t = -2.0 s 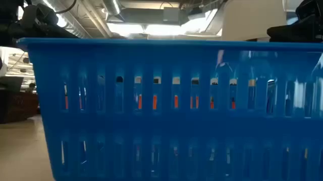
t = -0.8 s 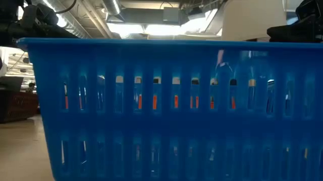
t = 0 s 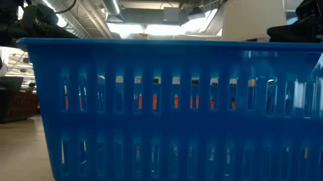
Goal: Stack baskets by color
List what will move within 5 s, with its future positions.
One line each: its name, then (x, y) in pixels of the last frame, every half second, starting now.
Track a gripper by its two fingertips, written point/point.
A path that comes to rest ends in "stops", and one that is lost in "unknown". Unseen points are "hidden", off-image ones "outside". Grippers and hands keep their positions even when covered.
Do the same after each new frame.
robot's left gripper: (86, 42)/(86, 42) (80, 15)/(80, 15) (50, 39)/(50, 39) (28, 32)/(28, 32) (34, 35)/(35, 31) outside outside outside outside outside outside
robot's right gripper: (269, 30)/(269, 30) (269, 30)/(269, 31) (264, 22)/(263, 22) (261, 9)/(260, 10) (256, 8)/(255, 8) outside outside outside stops

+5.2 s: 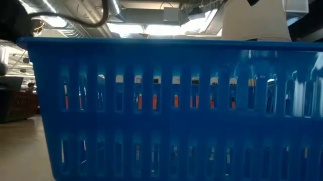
black plastic basket: hidden (6, 43) (14, 49) (20, 63) (20, 84) (19, 99) (19, 103) stops
robot's left gripper: outside outside outside (2, 64)/(2, 64) (11, 75)/(11, 75) (13, 87)/(16, 87) (17, 74)/(24, 75) (65, 38)/(69, 37) (70, 30)/(73, 28) stops
robot's right gripper: outside outside outside outside outside outside outside outside (262, 21)/(259, 28) (253, 63)/(258, 67) (257, 91)/(262, 92)

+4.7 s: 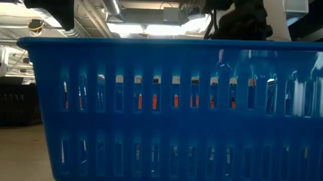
black plastic basket: (18, 107) (18, 107) (18, 107) (18, 107) (18, 107) (18, 107) (56, 97) (70, 96) (78, 96) (87, 96) hidden
black plastic basket: (19, 103) (19, 103) (19, 103) (19, 103) (19, 103) (19, 103) (56, 94) (70, 92) (80, 92) (89, 92) (107, 85)
robot's left gripper: (71, 29)/(73, 28) (71, 29)/(73, 28) (70, 29)/(72, 28) (52, 28)/(53, 26) outside outside (41, 96)/(39, 96) (35, 67)/(33, 64) (28, 19)/(26, 15) (26, 16)/(25, 13) (26, 16)/(25, 13)
robot's right gripper: (256, 74)/(261, 78) (260, 99)/(265, 98) (255, 116)/(257, 115) (249, 113)/(249, 113) (229, 71)/(229, 71) (198, 53)/(198, 53) (182, 50)/(182, 50) (157, 36)/(157, 36) (120, 16)/(120, 16) (96, 35)/(96, 35) (112, 60)/(112, 60)

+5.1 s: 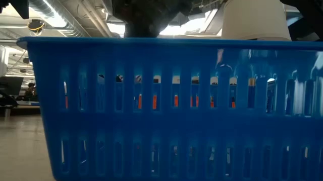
black plastic basket: (111, 83) (115, 43) (111, 83) (118, 88) (126, 95) (129, 100) stops
robot's left gripper: (26, 16)/(25, 13) (26, 16)/(25, 13) (27, 16)/(26, 13) (26, 16)/(25, 13) (26, 16)/(25, 13) (29, 16)/(27, 13) (29, 16)/(27, 13) (29, 16)/(27, 13) (28, 16)/(27, 13) (33, 15)/(32, 11) (45, 18)/(46, 15)
robot's right gripper: (114, 60)/(114, 60) (103, 22)/(103, 22) (99, 62)/(99, 62) (100, 61)/(101, 63) (107, 51)/(107, 52) (114, 60)/(114, 61) (115, 61)/(116, 62) (115, 61)/(117, 63) (114, 53)/(117, 56) (159, 21)/(159, 26) (185, 44)/(182, 49)

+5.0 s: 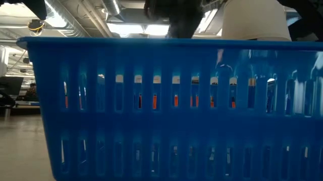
orange plastic basket: (167, 103) (167, 103) (167, 103) (170, 102) (190, 94) (209, 86) (218, 86) (220, 92) (221, 98) stops
robot's left gripper: (45, 18)/(46, 15) (45, 18)/(45, 15) (45, 18)/(45, 15) (45, 18)/(45, 15) (45, 18)/(45, 15) (47, 17)/(46, 15) (66, 12)/(66, 11) (66, 17)/(66, 15) (65, 17)/(65, 16) (57, 34)/(60, 33) (85, 48)/(87, 47)
robot's right gripper: (185, 44)/(182, 49) (178, 82)/(177, 85) (183, 98)/(181, 101) (182, 111)/(182, 111) (187, 76)/(187, 76) (206, 71)/(206, 71) (213, 91)/(214, 91) (213, 98)/(214, 98) (211, 93)/(213, 93) (198, 54)/(199, 55) (193, 25)/(195, 26)

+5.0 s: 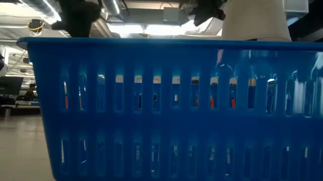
orange plastic basket: (76, 103) (76, 103) (76, 103) (76, 103) (90, 90) (125, 58) (157, 27) (150, 22) (147, 21) (145, 21) (144, 22)
robot's left gripper: (85, 48)/(87, 47) (88, 81)/(89, 81) (91, 96)/(91, 96) (92, 102)/(93, 102) (94, 99)/(94, 99) (139, 46)/(139, 46) (164, 21)/(164, 21) (154, 8)/(154, 8) (152, 8)/(152, 8) (151, 10)/(151, 10) (150, 10)/(150, 10)
robot's right gripper: (193, 25)/(195, 26) (194, 24)/(195, 25) (194, 24)/(195, 25) (195, 24)/(196, 25) (195, 23)/(196, 24) (208, 8)/(209, 9) (223, 23)/(224, 25) (213, 70)/(214, 71) (220, 93)/(222, 94) (226, 102)/(227, 102) (223, 90)/(224, 92)

